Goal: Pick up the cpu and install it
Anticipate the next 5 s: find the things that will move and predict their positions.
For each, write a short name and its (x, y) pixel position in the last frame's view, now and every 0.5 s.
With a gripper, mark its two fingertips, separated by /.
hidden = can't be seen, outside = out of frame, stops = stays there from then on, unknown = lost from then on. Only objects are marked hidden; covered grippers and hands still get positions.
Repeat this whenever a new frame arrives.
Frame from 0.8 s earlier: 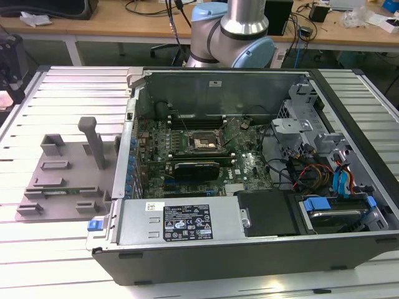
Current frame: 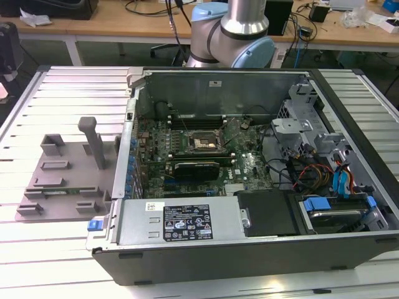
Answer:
square silver CPU chip: (0, 93) hidden hidden hidden hidden hidden hidden hidden hidden hidden (10, 51)
gripper: (16, 98)/outside (12, 91)/outside (8, 84)/outside (4, 78)/outside outside outside outside outside outside (5, 47)/outside (34, 57)/outside

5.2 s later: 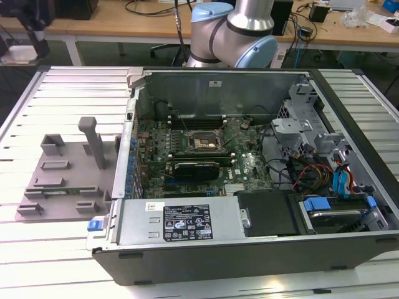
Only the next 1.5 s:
square silver CPU chip: (21, 55) (36, 62) (55, 68) (77, 75)
gripper: (43, 61)/(8, 61) (62, 67)/(28, 68) (81, 74)/(49, 74) (98, 79)/(67, 80)

